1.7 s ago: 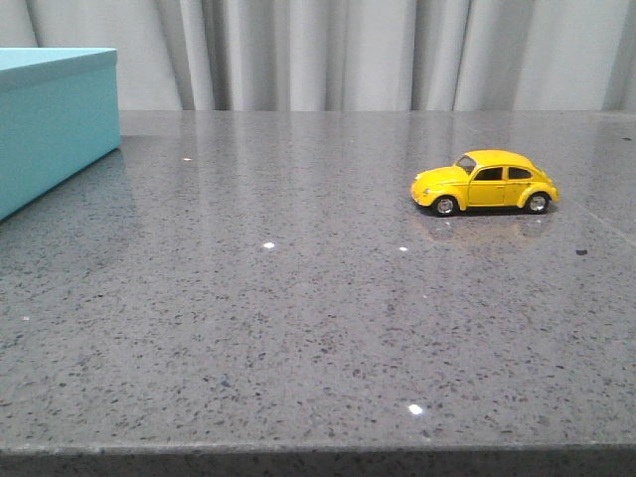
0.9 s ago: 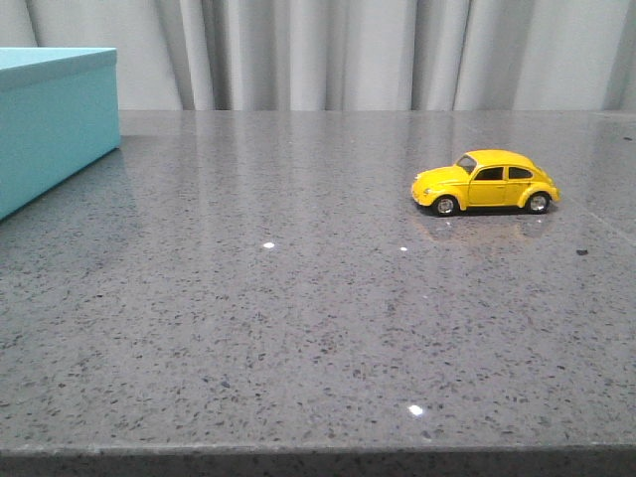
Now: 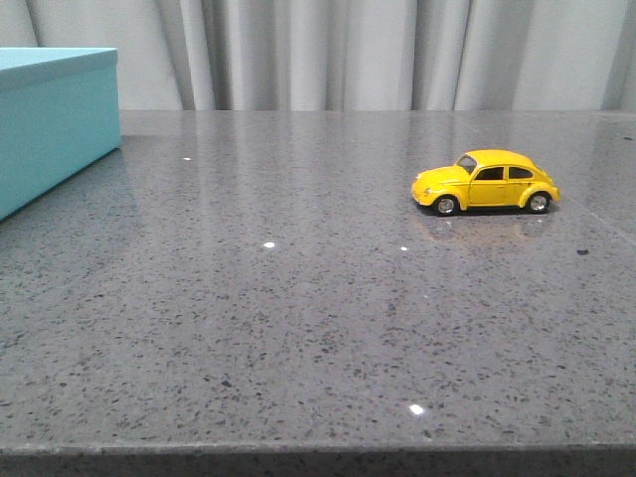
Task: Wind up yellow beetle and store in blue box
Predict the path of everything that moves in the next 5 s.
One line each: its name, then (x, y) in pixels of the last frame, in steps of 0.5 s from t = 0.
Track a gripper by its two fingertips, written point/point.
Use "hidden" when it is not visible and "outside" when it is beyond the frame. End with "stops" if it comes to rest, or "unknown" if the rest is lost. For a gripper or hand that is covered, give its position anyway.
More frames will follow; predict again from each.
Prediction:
yellow toy beetle car: (485, 184) (485, 184) (485, 184) (485, 184) (485, 184) (482, 184) (514, 184) (513, 183) (501, 181) (306, 184) (130, 186)
robot's right gripper: outside outside outside (519, 26)/(578, 39) (449, 96)/(507, 106) (438, 145)/(495, 153) (456, 154)/(513, 160) (566, 158)/(628, 157) (591, 28)/outside outside outside

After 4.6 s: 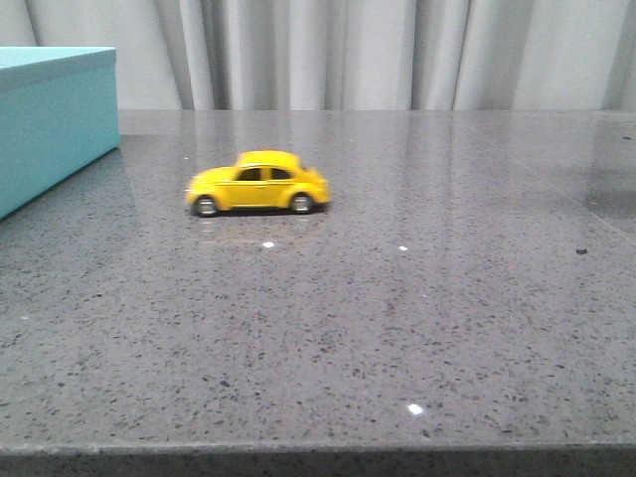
yellow toy beetle car: (258, 185) (98, 187) (96, 186) (94, 186) (102, 151) (115, 93) (128, 35) hidden hidden hidden hidden
robot's left gripper: outside outside (99, 26)/(105, 61) (117, 136)/(114, 174) (129, 153)/(127, 192) (127, 156)/(127, 182) (146, 35)/(155, 53) outside outside outside outside

